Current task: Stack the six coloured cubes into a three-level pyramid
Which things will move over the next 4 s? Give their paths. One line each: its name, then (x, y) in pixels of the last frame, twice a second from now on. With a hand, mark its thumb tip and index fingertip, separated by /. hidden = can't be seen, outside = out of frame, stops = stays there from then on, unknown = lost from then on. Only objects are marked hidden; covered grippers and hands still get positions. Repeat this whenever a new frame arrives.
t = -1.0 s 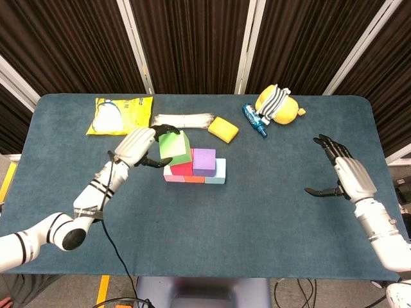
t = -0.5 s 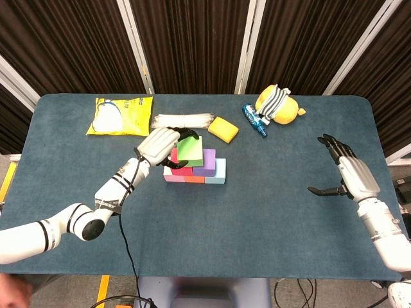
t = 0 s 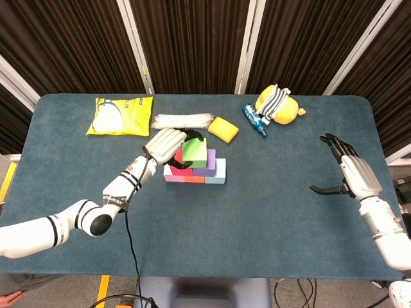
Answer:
left robot hand: (192, 162)/(203, 140) (190, 162)/(201, 139) (189, 161)/(200, 139) (188, 161)/(199, 139) (187, 162)/(198, 139) (187, 162)/(199, 135) (179, 162)/(192, 127) (145, 154)/(151, 115) (88, 185)/(88, 149)
right robot hand: (310, 187)/(320, 137) (309, 186)/(319, 136) (309, 185)/(319, 136) (308, 185)/(318, 135) (308, 185)/(318, 135) (308, 185)/(319, 135) (309, 185)/(320, 135) (313, 188)/(323, 138) (322, 204)/(332, 154)

